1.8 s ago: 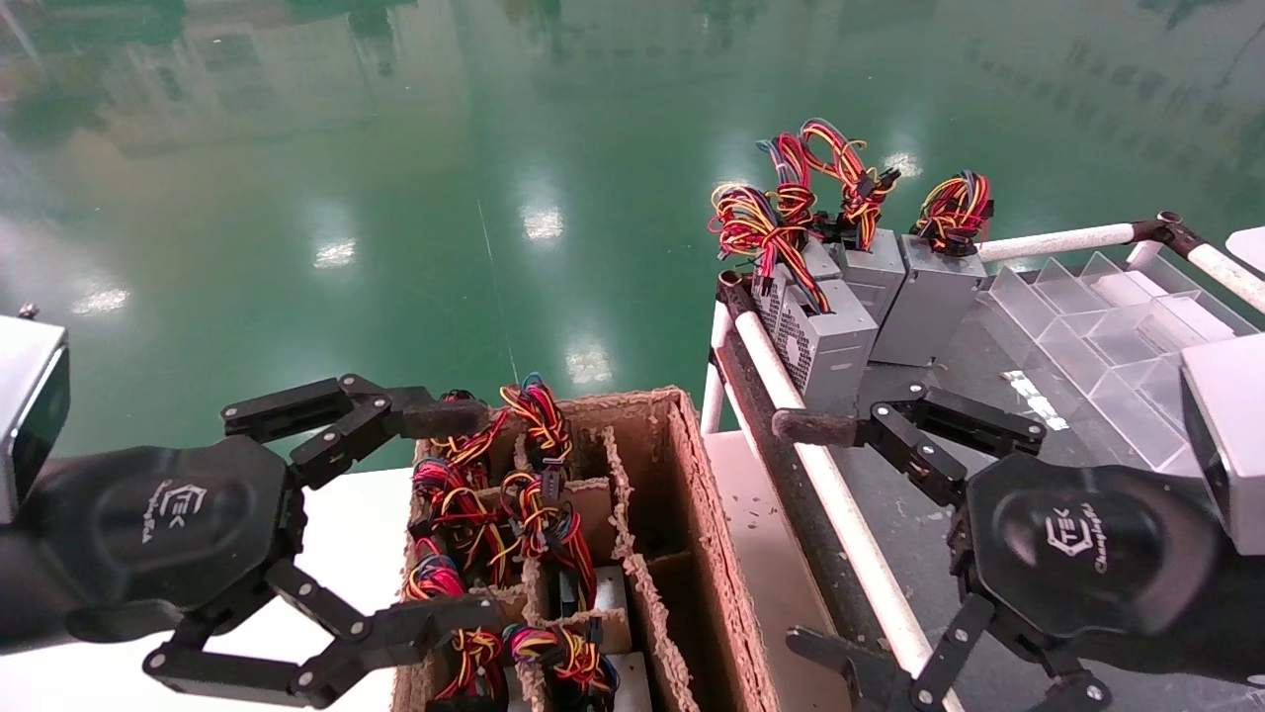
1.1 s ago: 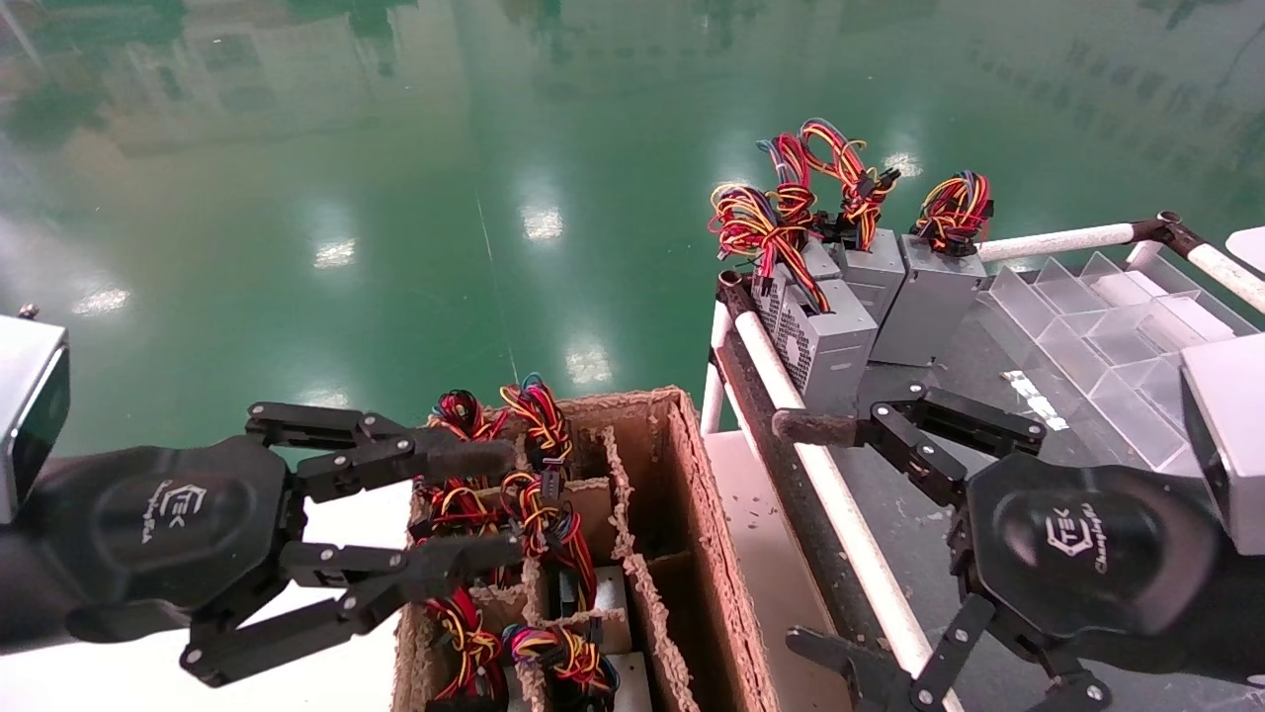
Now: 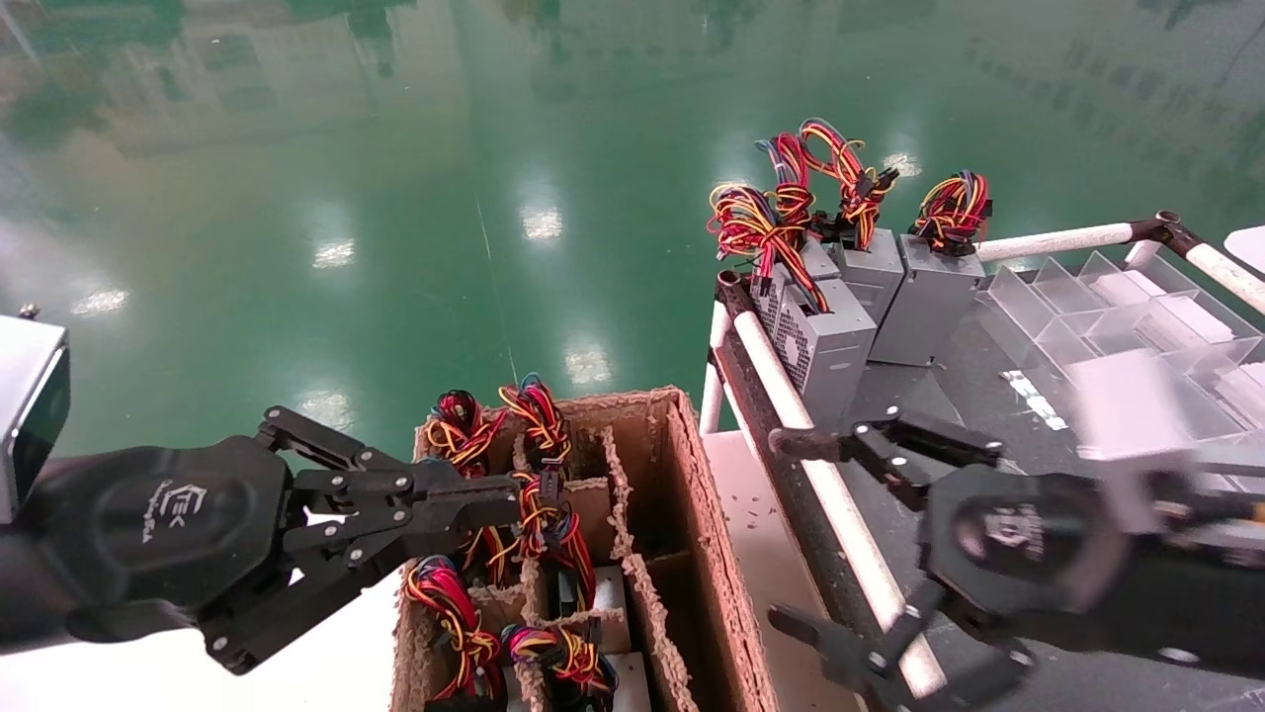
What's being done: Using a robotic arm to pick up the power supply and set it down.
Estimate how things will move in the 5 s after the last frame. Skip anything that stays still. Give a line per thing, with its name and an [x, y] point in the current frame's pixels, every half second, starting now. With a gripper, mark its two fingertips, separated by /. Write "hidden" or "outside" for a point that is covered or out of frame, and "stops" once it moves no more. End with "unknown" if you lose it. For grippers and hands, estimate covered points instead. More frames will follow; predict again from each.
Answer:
grey power supply with coloured cables: [581, 676] [581, 676] [581, 676] [581, 676] [581, 676] [581, 676] [583, 676] [587, 674] [613, 607] [768, 479] [923, 350]
robot's left gripper: [521, 507]/[521, 495] [520, 526]/[519, 478] [507, 572]/[507, 442] [485, 612]/[488, 416] [477, 624]/[482, 409] stops
robot's right gripper: [734, 623]/[754, 484] [611, 690]/[636, 571] outside/[557, 618] outside/[541, 612] [509, 696]/[526, 625] [512, 668]/[519, 642] [517, 664]/[518, 657] [521, 628]/[522, 622] [576, 489]/[578, 484] [749, 264]/[750, 259] [975, 160]/[977, 156]

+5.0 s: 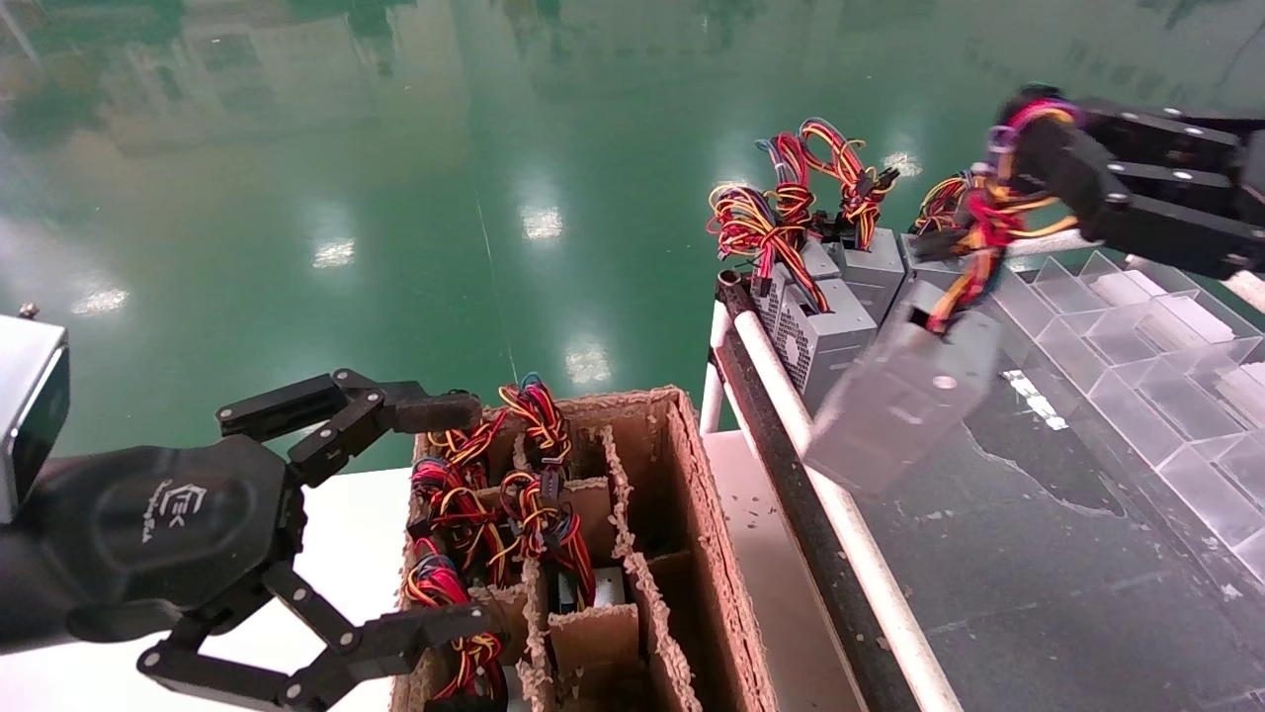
grey power supply with coloured cables: [923, 350] [937, 356] [944, 356] [942, 347] [940, 338] [926, 349] [899, 363] [915, 325] [914, 303] [901, 303] [895, 307]
robot's right gripper: [975, 160]/[977, 156] [1017, 198]/[1020, 196] [994, 181]/[997, 179] [954, 181]/[957, 180] [955, 183]/[959, 181] [964, 202]/[967, 200] [918, 206]/[921, 204] [926, 176]/[929, 174] [924, 158]/[927, 156] [909, 164]/[912, 162] [906, 162]/[911, 159]

